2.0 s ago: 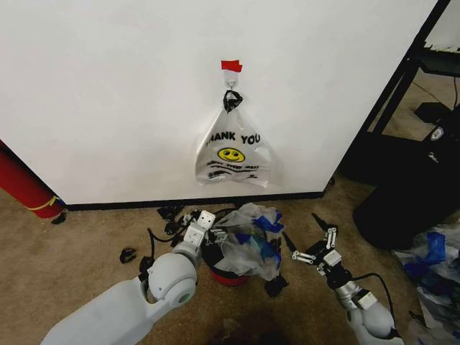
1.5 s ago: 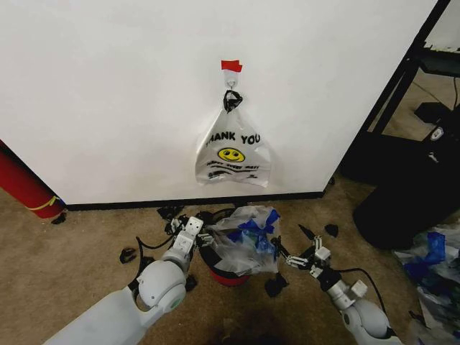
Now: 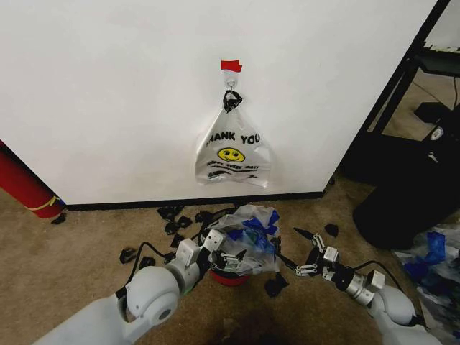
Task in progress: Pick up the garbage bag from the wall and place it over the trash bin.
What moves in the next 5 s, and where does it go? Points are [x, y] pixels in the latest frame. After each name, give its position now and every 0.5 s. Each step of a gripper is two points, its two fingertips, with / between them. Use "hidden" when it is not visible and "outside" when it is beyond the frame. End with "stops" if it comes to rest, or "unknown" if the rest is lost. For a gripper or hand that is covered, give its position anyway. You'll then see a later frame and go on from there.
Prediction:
robot's left gripper: [222, 234]/[245, 251] [234, 233]/[256, 251] [239, 233]/[261, 251] [238, 252]/[260, 270] [229, 254]/[251, 277] [241, 242]/[262, 262] [239, 231]/[259, 252] [246, 247]/[266, 268] [242, 267]/[261, 292] [233, 282]/[249, 313] [240, 279]/[255, 312]
robot's right gripper: [293, 231]/[280, 255] [293, 232]/[280, 255] [294, 235]/[281, 259] [292, 235]/[280, 259] [296, 232]/[283, 256] [295, 234]/[282, 259] [294, 235]/[281, 259] [294, 235]/[281, 259] [301, 226]/[284, 241] [292, 231]/[276, 244] [275, 233]/[257, 239]

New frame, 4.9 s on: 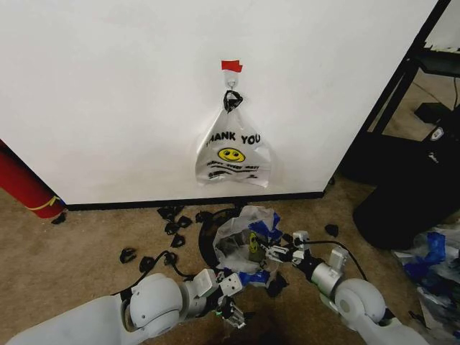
clear plastic bag with blue handles: [248, 245] [247, 245] [248, 246] [257, 252] [266, 252] [275, 231] [272, 234] [268, 235] [265, 236] [265, 233] [263, 227]
red trash bin with black rim: [236, 247] [236, 247] [237, 247] [241, 250] [245, 249] [259, 225] [252, 228] [249, 230] [247, 232] [254, 231] [255, 230]
robot's left gripper: [239, 281]/[254, 313] [243, 280]/[258, 314] [246, 286]/[261, 322] [259, 280]/[277, 322] [255, 235]/[278, 274] [253, 188]/[278, 221] [274, 200]/[289, 230] [265, 198]/[277, 223] [265, 197]/[272, 208] [258, 196]/[258, 196] [219, 181]/[219, 181]
robot's right gripper: [277, 233]/[259, 239] [272, 242]/[252, 243] [263, 245]/[252, 245] [268, 241]/[268, 241] [268, 233]/[267, 233] [283, 209]/[282, 209] [277, 211]/[276, 211] [275, 212]/[275, 212] [274, 212]/[273, 212] [279, 212]/[278, 212] [285, 207]/[285, 207]

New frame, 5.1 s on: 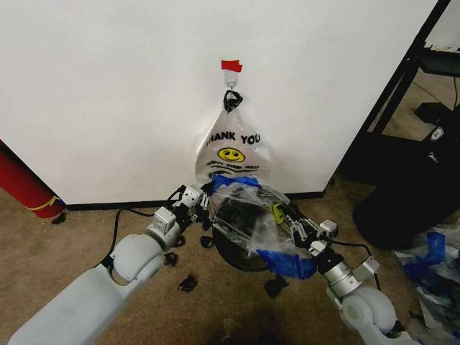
clear plastic bag with blue handles: [262, 226] [261, 218] [263, 215] [256, 211] [253, 210] [255, 207] [259, 207] [261, 206] [253, 211] stops
red trash bin with black rim: [254, 231] [256, 218] [261, 213] [254, 209] [252, 208] [255, 205] [259, 203] [264, 201] [255, 208] stops
robot's left gripper: [213, 183]/[213, 183] [216, 189]/[216, 189] [194, 184]/[208, 188] [230, 228]/[258, 236] [238, 236]/[260, 241] [249, 240]/[255, 241] [248, 244]/[248, 244] [223, 243]/[223, 243] [213, 239]/[213, 239] [188, 238]/[198, 244] [201, 236]/[221, 253]
robot's right gripper: [284, 207]/[284, 207] [288, 203]/[288, 203] [290, 207]/[290, 207] [284, 203]/[283, 203] [285, 202]/[285, 202] [287, 199]/[287, 199] [294, 198]/[294, 198] [301, 201]/[301, 201] [288, 210]/[287, 210] stops

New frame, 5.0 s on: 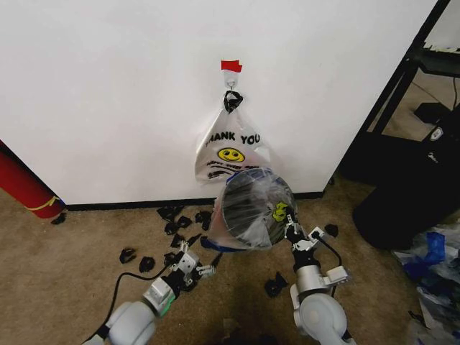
clear plastic bag with blue handles: [251, 212] [250, 212] [235, 217] [225, 225] [216, 232] [211, 236] [210, 237] [207, 241] stops
red trash bin with black rim: [254, 209] [251, 211] [235, 218] [227, 224] [218, 230] [212, 233] [212, 234] [209, 236] stops
robot's left gripper: [201, 236]/[221, 253] [212, 211]/[239, 222] [238, 217]/[247, 218] [229, 213]/[229, 213] [220, 208]/[220, 208] [214, 206]/[214, 206] [217, 215]/[217, 215] [229, 237]/[229, 237] [214, 221]/[214, 221] [221, 217]/[221, 217] [210, 204]/[210, 204]
robot's right gripper: [289, 209]/[289, 209] [286, 210]/[286, 210] [266, 209]/[266, 209] [258, 214]/[258, 214] [252, 220]/[252, 220] [247, 224]/[247, 224] [249, 223]/[249, 223] [244, 225]/[244, 225] [240, 232]/[240, 233] [241, 228]/[240, 228] [239, 228]/[239, 228]

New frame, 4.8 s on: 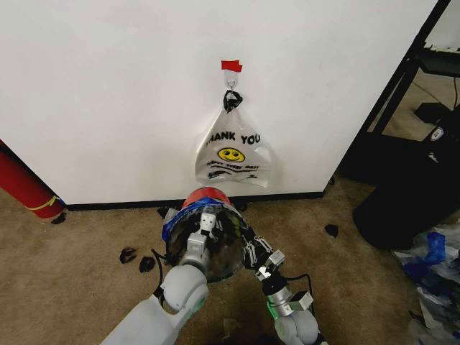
clear plastic bag with blue handles: [206, 239] [201, 243] [197, 247] [198, 250] [215, 247] [233, 244] [246, 228] [257, 215] [259, 217] stops
red trash bin with black rim: [207, 236] [203, 239] [199, 242] [199, 245] [213, 243] [227, 241] [244, 227] [257, 216] stops
robot's left gripper: [217, 209]/[217, 209] [208, 204]/[208, 204] [216, 208]/[216, 208] [211, 207]/[211, 207] [228, 225]/[228, 225] [224, 207]/[224, 207] [219, 211]/[219, 211] [213, 234]/[228, 243] [217, 238]/[240, 257] [225, 243]/[236, 252] [227, 247]/[232, 251]
robot's right gripper: [241, 225]/[241, 225] [234, 234]/[234, 234] [233, 233]/[233, 234] [225, 238]/[225, 238] [243, 219]/[243, 219] [263, 224]/[263, 224] [277, 215]/[277, 215] [290, 208]/[290, 208] stops

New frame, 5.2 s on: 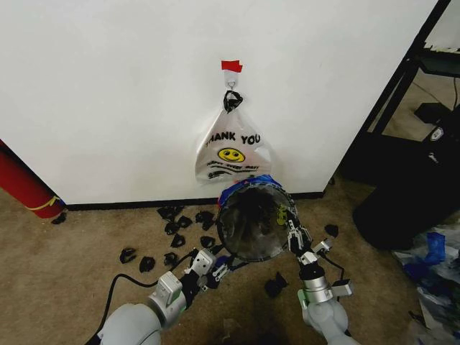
clear plastic bag with blue handles: [256, 221] [257, 225] [257, 225] [260, 222] [263, 219] [264, 218] [263, 219] [262, 218] [261, 216] [254, 220] [262, 213]
red trash bin with black rim: [257, 220] [259, 221] [257, 221] [261, 219] [264, 218] [265, 218] [265, 218] [265, 216] [264, 215] [256, 220] [266, 211]
robot's left gripper: [226, 246]/[236, 254] [224, 246]/[243, 263] [231, 253]/[236, 257] [228, 249]/[228, 249] [217, 241]/[218, 241] [232, 251]/[242, 258] [225, 250]/[245, 263] [229, 253]/[235, 257] [220, 248]/[220, 248] [217, 241]/[217, 241] [211, 232]/[223, 242]
robot's right gripper: [289, 211]/[288, 211] [291, 211]/[291, 211] [290, 211]/[290, 211] [294, 209]/[294, 209] [298, 207]/[298, 207] [297, 210]/[297, 210] [298, 209]/[298, 209] [297, 209]/[297, 209] [298, 207]/[298, 207] [288, 212]/[288, 212] [297, 206]/[297, 206]

